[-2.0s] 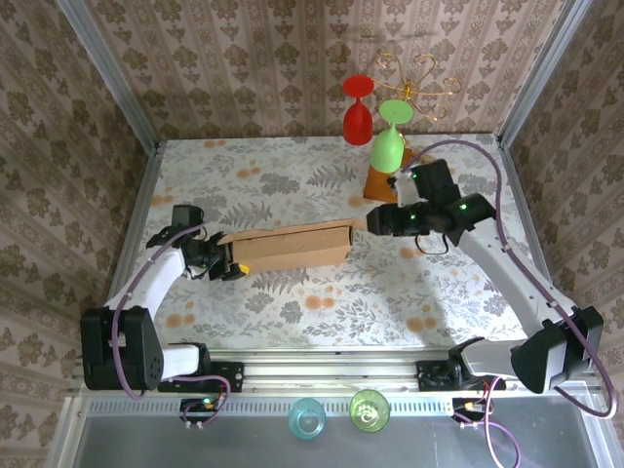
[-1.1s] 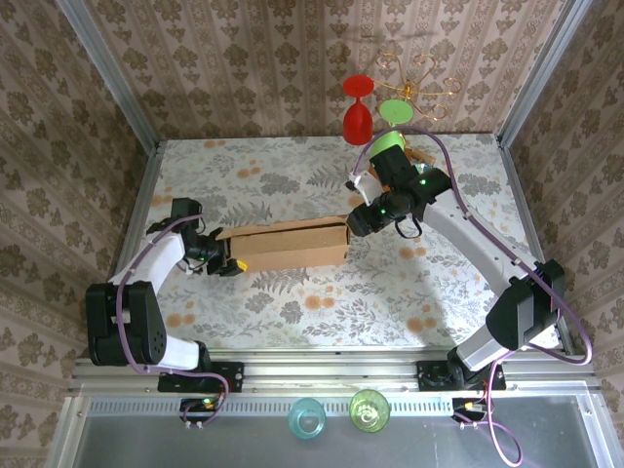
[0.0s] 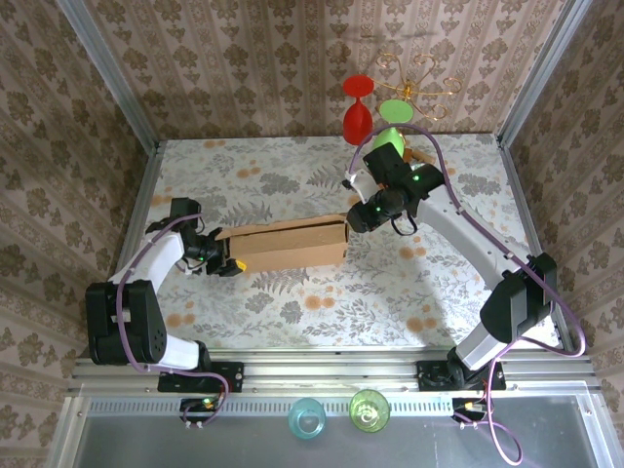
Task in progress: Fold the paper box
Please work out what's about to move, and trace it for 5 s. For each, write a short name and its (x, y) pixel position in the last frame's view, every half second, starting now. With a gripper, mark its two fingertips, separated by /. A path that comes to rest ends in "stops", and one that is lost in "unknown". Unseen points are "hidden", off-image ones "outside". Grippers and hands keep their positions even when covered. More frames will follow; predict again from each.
robot's right gripper: (353, 223)/(360, 218) (355, 222)/(355, 221) (353, 223)/(354, 223) (361, 215)/(369, 211) (352, 213)/(359, 205) (346, 213)/(351, 207) (345, 213)/(345, 212) (341, 212)/(342, 212) stops

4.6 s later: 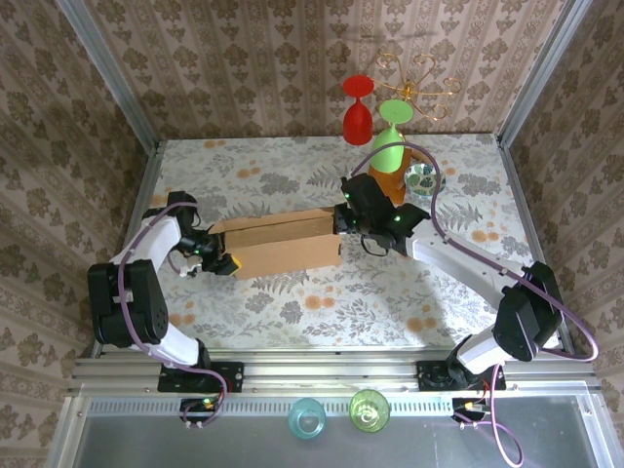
robot's left gripper: (239, 266)/(236, 251) (240, 266)/(236, 251) (234, 252)/(229, 229) (229, 252)/(222, 221) (219, 250)/(213, 221) (178, 221)/(187, 207) (205, 219)/(215, 220) (199, 211)/(213, 215) (205, 213)/(212, 215) (210, 214)/(213, 214) (214, 215)/(215, 215)
robot's right gripper: (339, 214)/(339, 214) (339, 217)/(339, 217) (336, 214)/(337, 213) (333, 209)/(333, 209) stops

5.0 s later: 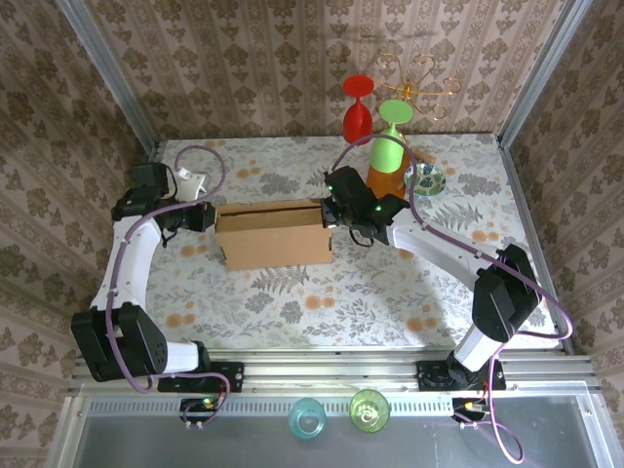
robot's left gripper: (214, 215)/(215, 215) (215, 215)/(215, 215) (215, 217)/(215, 217) (215, 219)/(216, 219) (214, 222)/(215, 221) (215, 226)/(216, 226) (215, 228)/(215, 228) (216, 231)/(217, 230) (218, 231)/(218, 231) (218, 231)/(219, 231) (217, 239)/(233, 235)
robot's right gripper: (329, 206)/(330, 206) (329, 206)/(330, 206) (329, 206)/(330, 206) (329, 206)/(329, 206) (328, 206)/(328, 206) (328, 210)/(329, 210) (329, 215)/(329, 215) (325, 219)/(343, 219) (333, 196)/(347, 220) (328, 209)/(335, 230) (329, 208)/(333, 223)

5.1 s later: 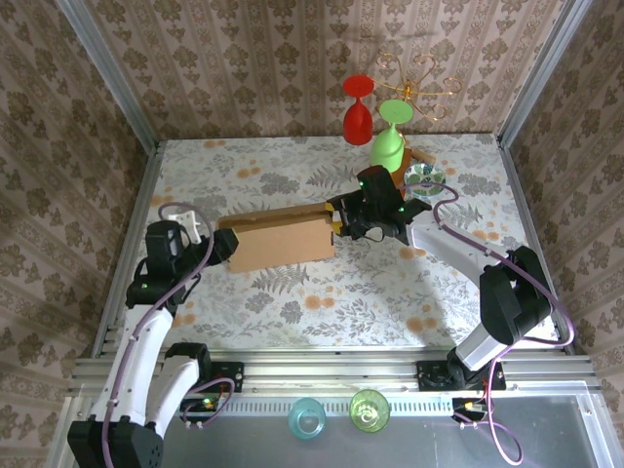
brown cardboard box: (278, 238) (278, 238) (278, 238) (279, 237) (283, 236) (291, 238) (316, 255) stops
robot's left gripper: (217, 240)/(234, 234) (202, 238)/(213, 218) (210, 237)/(217, 218) (216, 233)/(219, 224) (218, 232)/(218, 231) (232, 230)/(233, 229) (258, 270)/(260, 267) (213, 232)/(238, 212) (161, 267)/(198, 257) (174, 235)/(208, 230) (180, 225)/(214, 221)
robot's right gripper: (329, 209)/(332, 223) (329, 210)/(332, 222) (329, 211)/(332, 222) (329, 212)/(332, 222) (331, 219)/(333, 224) (343, 214)/(345, 218) (368, 258)/(377, 262) (401, 202)/(436, 216) (440, 245)/(478, 251) (422, 217)/(457, 219) (420, 214)/(454, 216)

